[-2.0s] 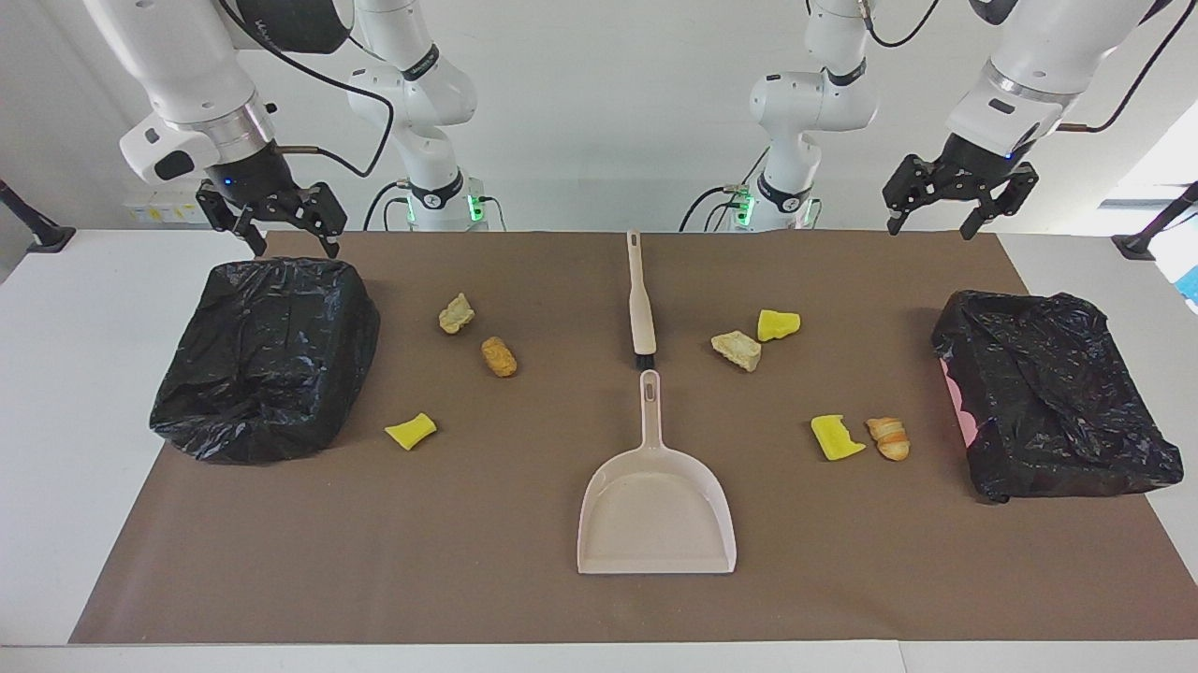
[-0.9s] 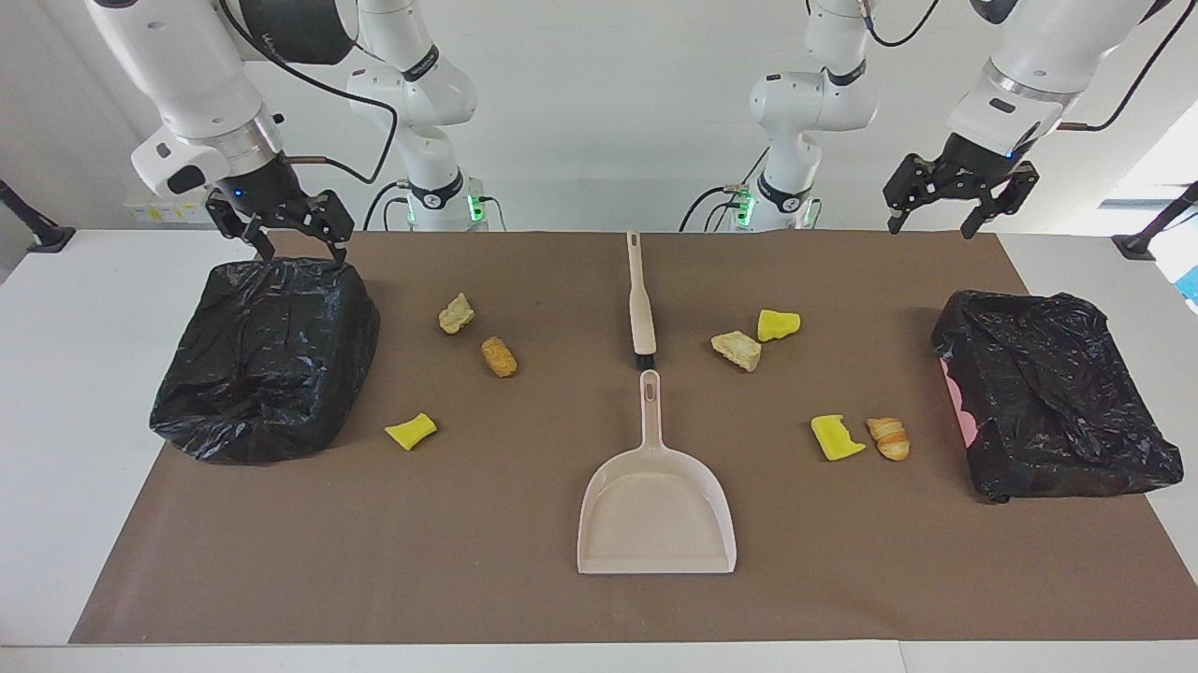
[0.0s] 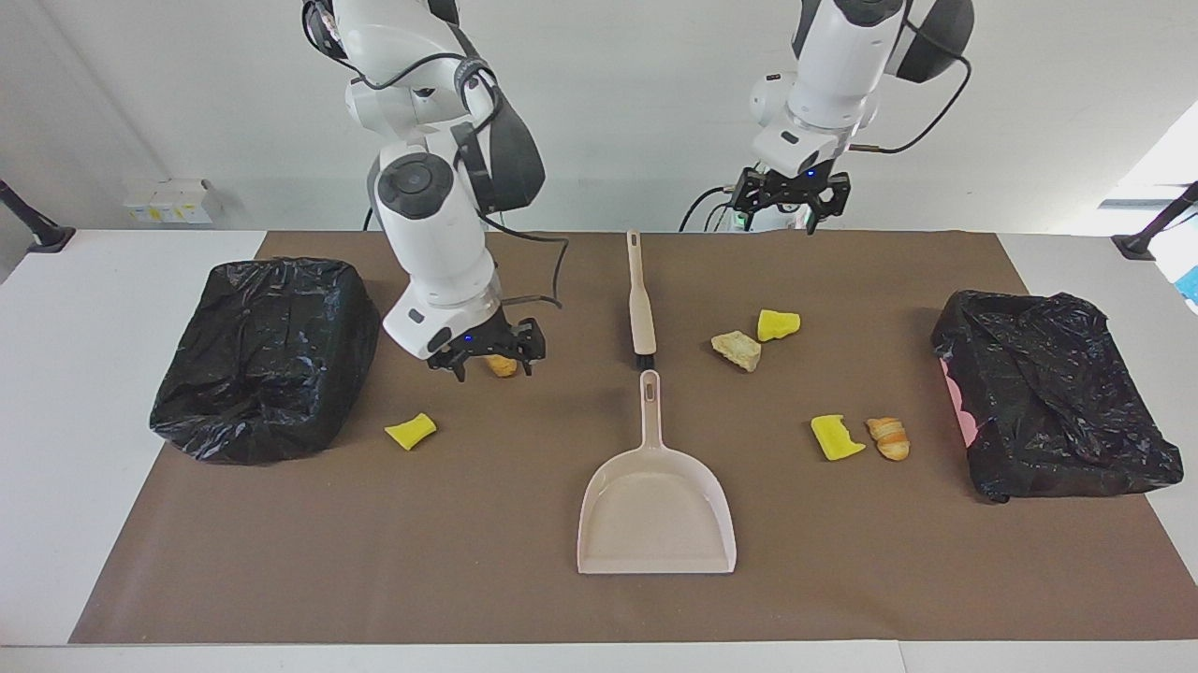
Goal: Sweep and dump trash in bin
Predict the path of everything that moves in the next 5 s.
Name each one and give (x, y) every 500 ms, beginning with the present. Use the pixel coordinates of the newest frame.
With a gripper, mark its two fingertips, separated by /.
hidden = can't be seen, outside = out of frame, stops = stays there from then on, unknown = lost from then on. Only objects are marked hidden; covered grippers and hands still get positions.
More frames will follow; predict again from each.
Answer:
pale pink dustpan: (655, 501) (655, 501) (655, 501) (655, 501) (655, 501) (653, 503) (639, 501) (628, 490) (598, 449) (578, 390) (580, 365)
beige hand brush: (640, 307) (640, 307) (640, 307) hidden hidden hidden (695, 314) (807, 355) (909, 415) (929, 427) (907, 426)
robot's left gripper: (751, 227)/(810, 230) (671, 234)/(721, 237) (621, 251)/(667, 255) (614, 259)/(656, 265) (626, 262)/(652, 265) (637, 261)/(649, 262) (679, 260)/(692, 260) (788, 298)/(804, 298) (885, 349)/(901, 349) (914, 365)/(930, 365) (908, 363)/(924, 366)
robot's right gripper: (464, 376)/(525, 371) (542, 399)/(600, 399) (600, 411)/(655, 417) (614, 423)/(663, 429) (626, 428)/(652, 431) (624, 430)/(650, 431) (622, 432)/(641, 430) (594, 420)/(613, 415) (543, 387)/(560, 377) (509, 357)/(517, 340) (520, 356)/(524, 340)

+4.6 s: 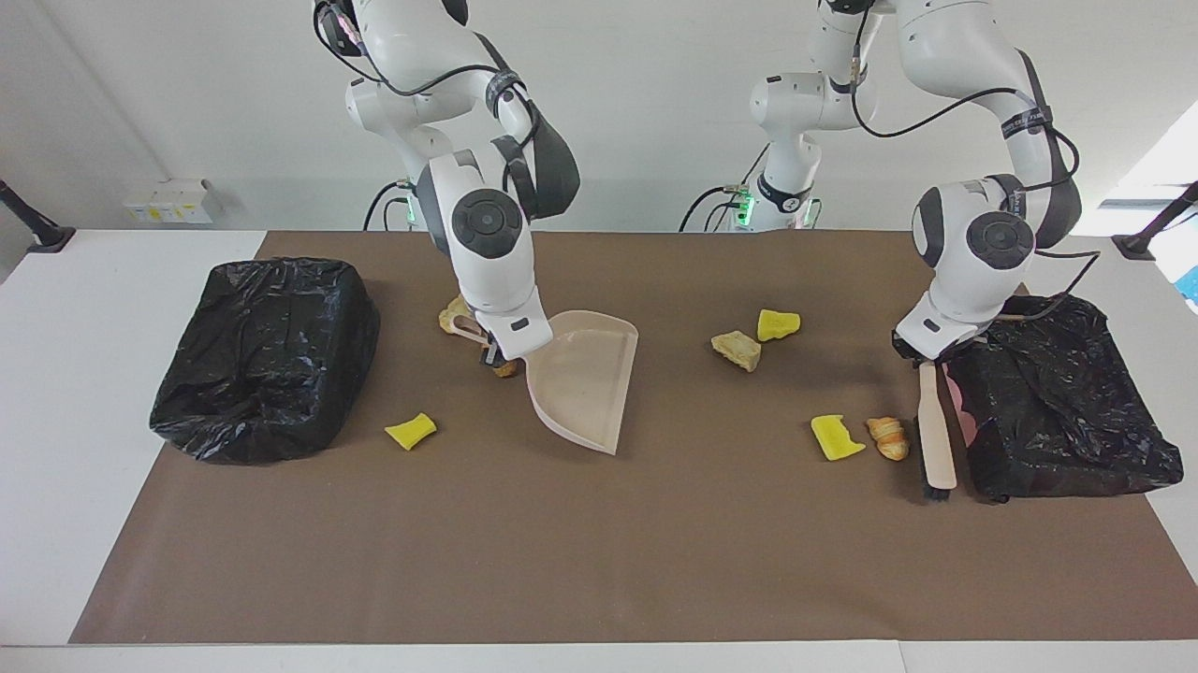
pale pink dustpan: (573, 374) (583, 362) (588, 354) (588, 344) (588, 344) (588, 344) (588, 344) (588, 344) (588, 344) (603, 337) (629, 329)
beige hand brush: (934, 430) (897, 425) (821, 403) (784, 386) (769, 380) (711, 358) (644, 329) (660, 322) (755, 310) (803, 297) (807, 299)
yellow sponge piece: (835, 437) (835, 437) (774, 414) (739, 399) (727, 394) (670, 373) (597, 357) (597, 357) (597, 357) (611, 349) (637, 341)
small striped croissant: (889, 437) (870, 431) (801, 407) (761, 390) (748, 385) (691, 365) (616, 335) (616, 333) (616, 333) (628, 326) (655, 320)
pale bread wedge: (737, 350) (737, 350) (737, 350) (737, 349) (735, 347) (722, 338) (711, 331) stops
robot's left gripper: (917, 365)/(934, 365) (900, 363)/(916, 366) (841, 348)/(855, 354) (797, 328)/(811, 333) (786, 328)/(800, 331) (725, 307)/(738, 311) (654, 277)/(667, 281) (651, 267)/(664, 269) (733, 251)/(747, 249) (771, 242)/(784, 238) (766, 254)/(777, 248)
robot's right gripper: (506, 355)/(512, 338) (521, 352)/(525, 336) (528, 346)/(531, 330) (529, 344)/(530, 328) (530, 343)/(530, 328) (530, 343)/(530, 328) (530, 344)/(530, 328) (530, 344)/(530, 328) (530, 344)/(530, 328) (543, 338)/(543, 323) (573, 328)/(573, 313)

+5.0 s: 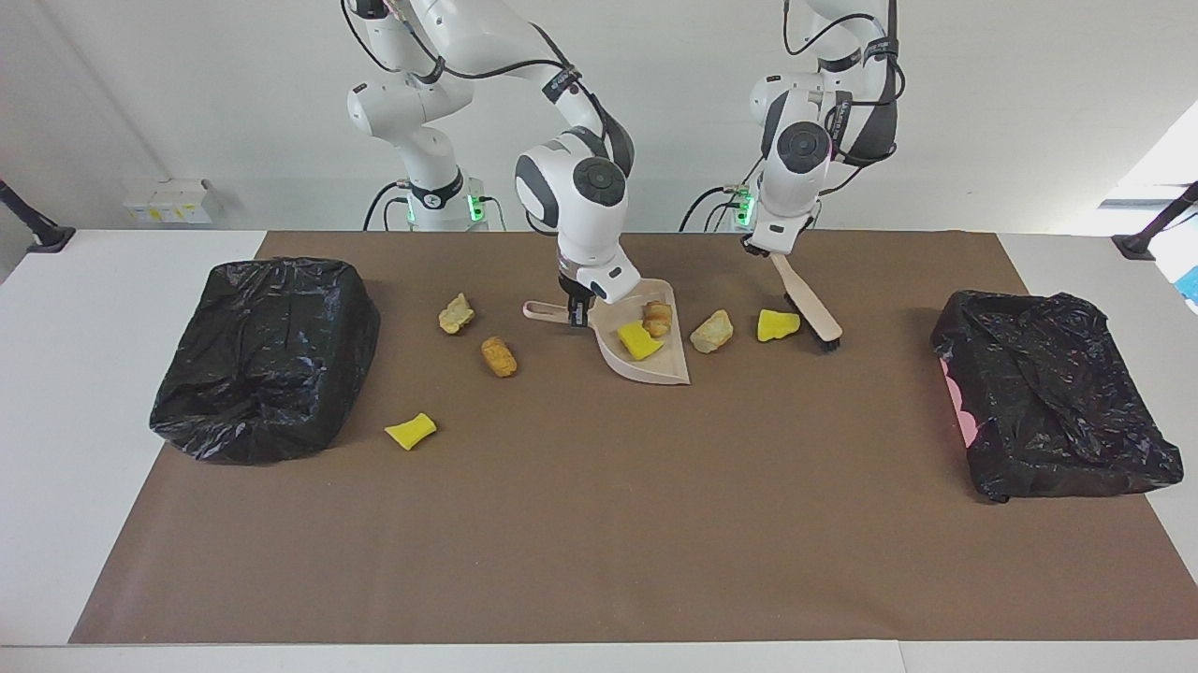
pale pink dustpan: (631, 329) (653, 329) (653, 329) (644, 338) (644, 345) (619, 351) (559, 350) (475, 350) (366, 348) (263, 315) (243, 302)
beige hand brush: (807, 299) (750, 319) (711, 316) (689, 322) (706, 327) (714, 330) (708, 321) (673, 286) (656, 270) stops
yellow sponge piece: (638, 340) (660, 340) (652, 342) (636, 353) (635, 361) (608, 369) (549, 372) (465, 373) (354, 372) (253, 336) (237, 324)
small striped croissant: (657, 320) (676, 318) (652, 314) (631, 325) (632, 332) (606, 338) (548, 338) (467, 339) (360, 334) (261, 301) (246, 291)
pale bread wedge: (711, 331) (699, 319) (671, 314) (648, 324) (650, 331) (627, 337) (568, 336) (485, 335) (377, 333) (282, 299) (286, 292)
yellow sponge piece: (777, 325) (726, 321) (690, 313) (668, 322) (675, 332) (656, 338) (600, 334) (517, 334) (410, 331) (316, 302) (316, 305)
robot's left gripper: (763, 255)/(775, 249) (719, 275)/(731, 272) (693, 268)/(706, 266) (673, 271)/(686, 270) (689, 277)/(702, 276) (690, 278)/(703, 276) (690, 272)/(703, 270) (651, 233)/(663, 232) (642, 227)/(654, 227) (632, 227)/(663, 226) (638, 252)/(684, 253)
robot's right gripper: (574, 328)/(575, 313) (597, 324)/(599, 310) (595, 326)/(596, 312) (584, 335)/(586, 321) (578, 342)/(581, 328) (561, 350)/(564, 335) (491, 353)/(494, 336) (403, 358)/(406, 340) (281, 353)/(287, 335) (164, 309)/(170, 291) (126, 285)/(130, 267)

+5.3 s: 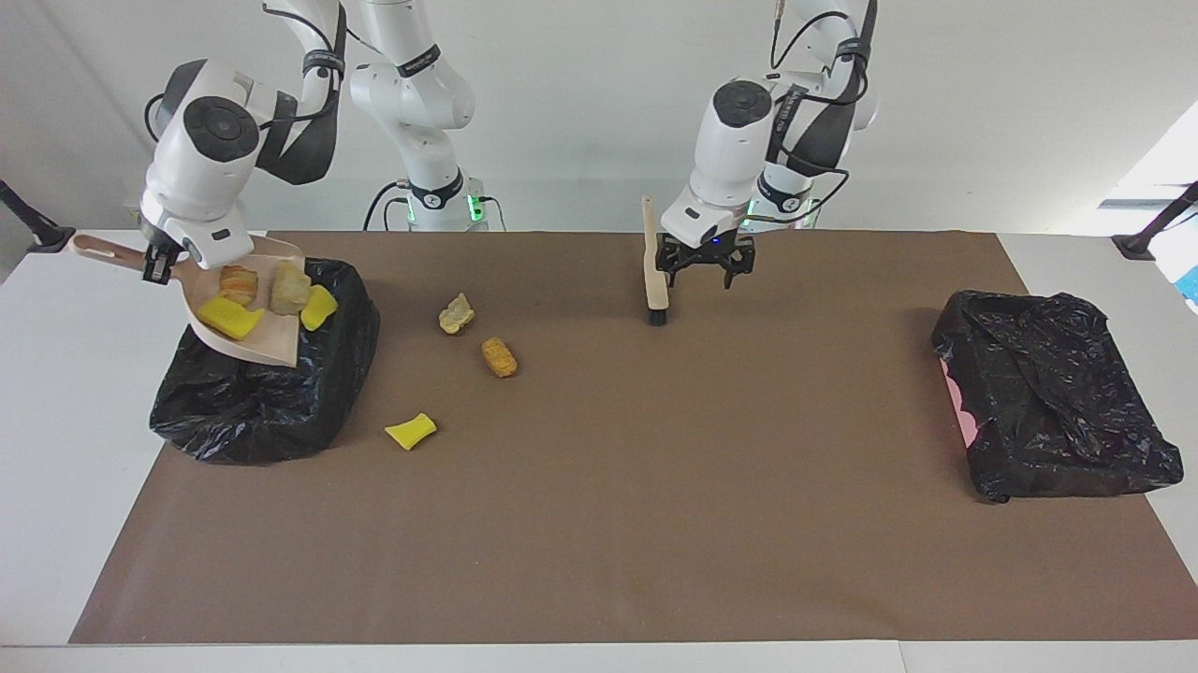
pale pink dustpan: (232, 295) (200, 276) (209, 275) (316, 302) (426, 347) (524, 389) (597, 425) (639, 447) (650, 456) stops
yellow sponge piece: (228, 318) (258, 324) (271, 336) stops
small striped croissant: (238, 286) (308, 297) (305, 297) hidden (305, 297) stops
pale bread wedge: (288, 288) (327, 307) (326, 307) hidden hidden (326, 307) stops
robot's left gripper: (672, 283)/(723, 285) (793, 272)/(854, 279) (879, 224)/(949, 233) (897, 226)/(967, 233) (901, 227)/(972, 234) (901, 226)/(972, 233) (899, 220)/(969, 226) (902, 218)/(971, 224) (905, 216)/(974, 222) (896, 225)/(966, 232) (812, 282)/(878, 295)
robot's right gripper: (149, 277)/(154, 259) (100, 241)/(109, 224) (113, 242)/(122, 226) (233, 278)/(242, 263) (363, 324)/(373, 309) (472, 343)/(487, 332) (569, 357)/(587, 353) (637, 386)/(655, 386) (628, 371)/(676, 370) (616, 300)/(667, 299) (627, 256)/(674, 255)

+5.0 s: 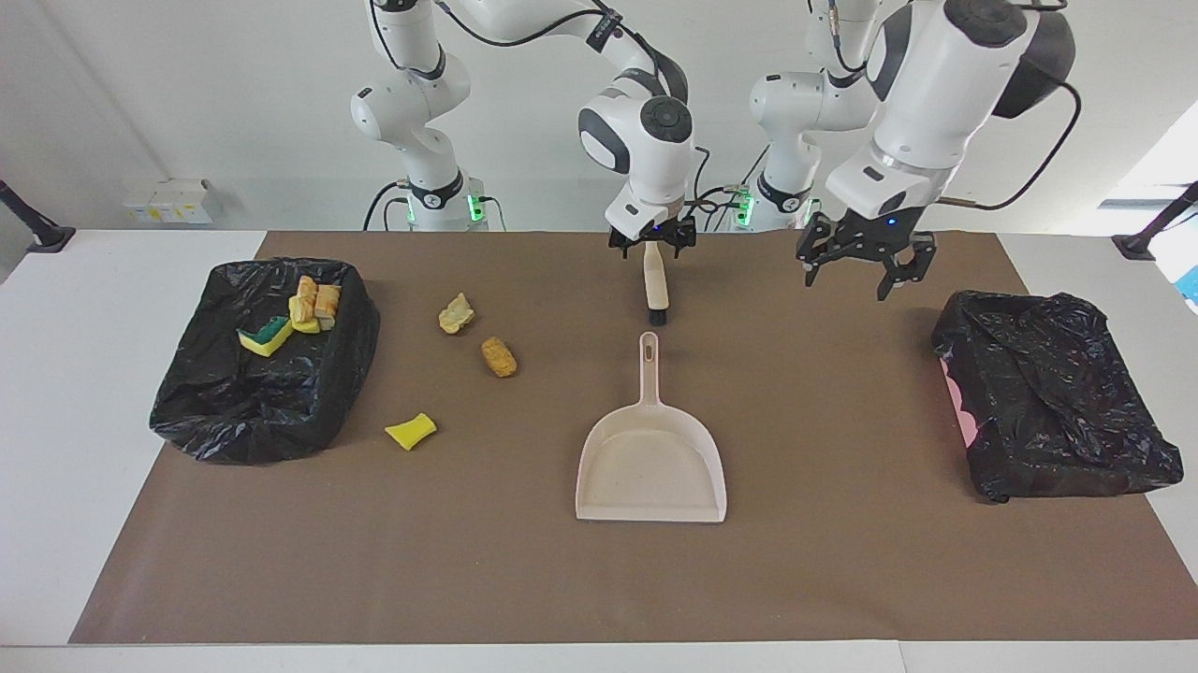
pale pink dustpan: (650, 456) (650, 456) (650, 456) (650, 456) (651, 457) (659, 456) (680, 433) (678, 400) (669, 393) (661, 386) (661, 376)
beige hand brush: (653, 265) (653, 265) (653, 265) (653, 265) hidden (585, 273) (505, 285) (454, 281) (465, 296) (487, 315) (537, 346)
yellowish bread chunk: (455, 314) (455, 314) (455, 314) (455, 314) (455, 314) (455, 314) (455, 314) (455, 314) (473, 324) (499, 339) (553, 365)
golden brown nugget: (498, 355) (498, 355) (498, 355) (498, 355) (498, 355) (498, 355) (498, 355) (498, 355) (500, 357) (510, 367) (550, 402)
robot's left gripper: (806, 285)/(872, 298) (712, 326)/(771, 339) (651, 362)/(706, 369) (628, 381)/(680, 384) (638, 378)/(666, 380) (654, 378)/(672, 379) (715, 356)/(731, 364) (748, 345)/(759, 359) (736, 358)/(741, 372) (736, 360)/(740, 374) (732, 350)/(736, 363)
robot's right gripper: (626, 254)/(672, 254) (624, 237)/(662, 238) (636, 236)/(663, 236) (640, 236)/(654, 236) (639, 237)/(651, 237) (595, 230)/(607, 233) (529, 235)/(540, 241) (482, 234)/(493, 241) (468, 244)/(479, 250) (509, 271)/(520, 276) (551, 300)/(563, 304)

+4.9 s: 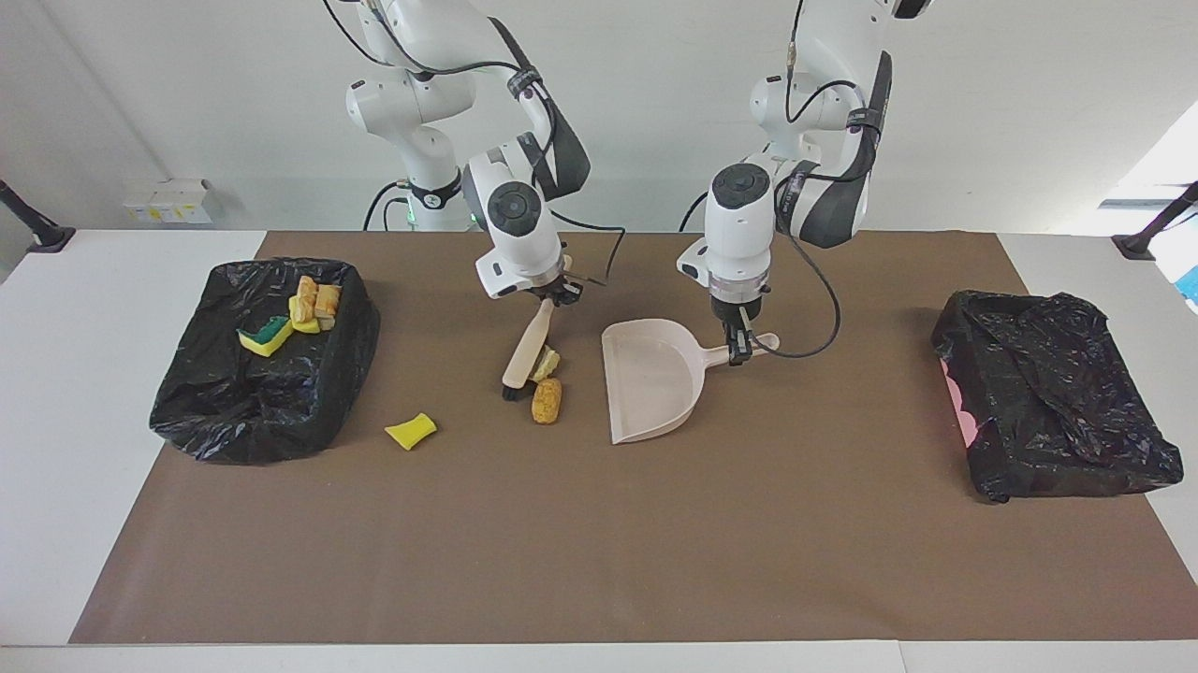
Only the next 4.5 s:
pale pink dustpan: (661, 376) (661, 376) (662, 382) (664, 385) (665, 387) (665, 388) (669, 394) (672, 394) (673, 393) (687, 388)
beige hand brush: (530, 346) (600, 347) (583, 350) (488, 370) (396, 391) (393, 405) (487, 403) (558, 393) (612, 366) (567, 351)
yellowish bread chunk: (545, 365) (626, 365) (632, 372) (635, 376) (638, 378) (639, 379) (642, 387) (657, 381) (679, 369) (694, 366)
golden brown nugget: (547, 400) (575, 415) (575, 415) (575, 415) (575, 415) (575, 415) (575, 415) (605, 402) (658, 378) (670, 376)
yellow sponge piece: (410, 430) (410, 430) (410, 430) (410, 430) (411, 430) (427, 431) (521, 438) (599, 428) (669, 405) (680, 404)
robot's right gripper: (546, 299)/(558, 303) (594, 301)/(607, 300) (593, 294)/(606, 293) (493, 316)/(508, 318) (379, 335)/(394, 337) (386, 351)/(401, 351) (466, 357)/(480, 355) (544, 347)/(557, 343) (592, 328)/(604, 322) (540, 307)/(553, 302)

